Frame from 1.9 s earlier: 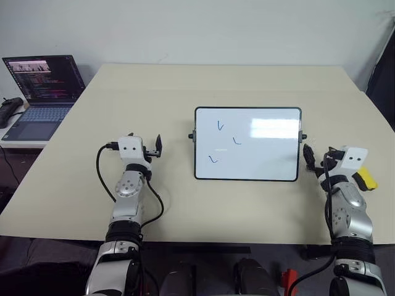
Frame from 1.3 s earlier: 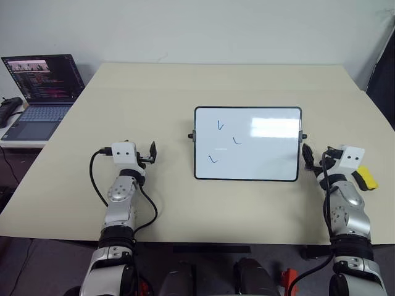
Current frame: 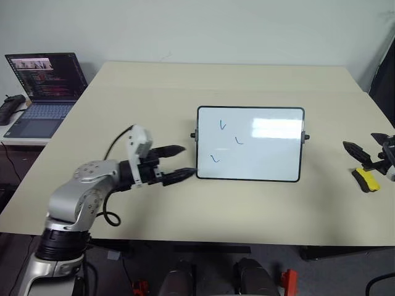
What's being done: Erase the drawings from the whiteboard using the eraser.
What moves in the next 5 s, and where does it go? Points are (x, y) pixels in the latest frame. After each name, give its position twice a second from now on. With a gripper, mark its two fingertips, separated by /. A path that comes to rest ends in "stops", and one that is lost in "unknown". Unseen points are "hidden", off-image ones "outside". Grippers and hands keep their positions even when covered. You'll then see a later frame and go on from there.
yellow and black eraser: (365, 178) (364, 177) (363, 176) (362, 175) (350, 145) (275, 129) (223, 140) (219, 154) (215, 167) (232, 151) (262, 140)
left gripper: (186, 149)/(197, 170) (212, 155)/(224, 178) (239, 162)/(251, 187) (261, 167)/(273, 194) (214, 150)/(227, 174) (177, 147)/(190, 169) (166, 154)/(180, 175) (169, 154)/(183, 175) (171, 154)/(185, 176) (172, 143)/(187, 166) (173, 135)/(187, 159)
right gripper: (343, 142)/(371, 134) (350, 155)/(371, 148) (356, 167)/(371, 162) (362, 177)/(371, 173) (349, 150)/(359, 142) (273, 136)/(281, 125) (220, 146)/(226, 134) (217, 159)/(222, 148) (213, 172)/(218, 162) (231, 157)/(237, 145) (261, 147)/(268, 134)

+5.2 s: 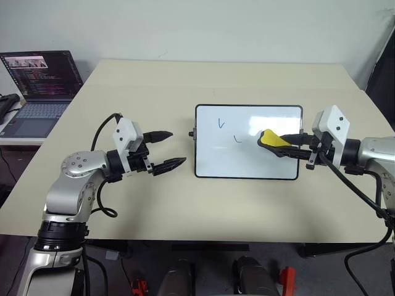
yellow and black eraser: (274, 142) (280, 138) (262, 128) (253, 129) (247, 126) (243, 121) (254, 125) (264, 128) (275, 133) (276, 138) (268, 136)
left gripper: (173, 134)/(186, 158) (170, 133)/(183, 158) (170, 133)/(183, 158) (172, 133)/(184, 159) (172, 134)/(184, 160) (173, 135)/(185, 160) (170, 132)/(183, 157) (167, 129)/(180, 155) (167, 126)/(179, 152) stops
right gripper: (273, 149)/(280, 137) (278, 144)/(285, 133) (260, 137)/(268, 124) (252, 137)/(258, 125) (246, 133)/(251, 121) (241, 128)/(248, 117) (252, 131)/(258, 119) (262, 135)/(268, 122) (274, 140)/(279, 127) (274, 145)/(280, 132) (266, 143)/(272, 130)

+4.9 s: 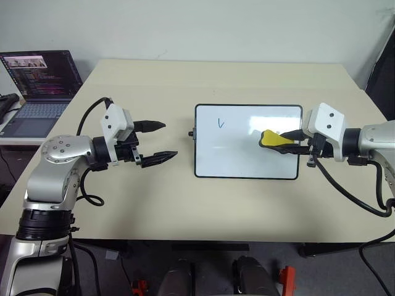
yellow and black eraser: (276, 141) (233, 115) (227, 109) (211, 131) (214, 146) (215, 132) (213, 123) (220, 141) (309, 115) (365, 154) (370, 170)
left gripper: (166, 125)/(178, 152) (167, 126)/(179, 154) (165, 131)/(178, 157) (164, 133)/(178, 159) (164, 129)/(178, 156) (166, 129)/(179, 155) (167, 129)/(180, 155) (176, 129)/(188, 155) (213, 128)/(223, 157) (253, 149)/(259, 181) (255, 149)/(261, 181)
right gripper: (275, 148)/(280, 135) (231, 121)/(237, 110) (226, 115)/(233, 104) (210, 137)/(216, 126) (213, 150)/(218, 141) (214, 137)/(220, 127) (212, 129)/(218, 118) (220, 146)/(226, 136) (309, 122)/(318, 115) (364, 157)/(375, 146) (360, 162)/(379, 142)

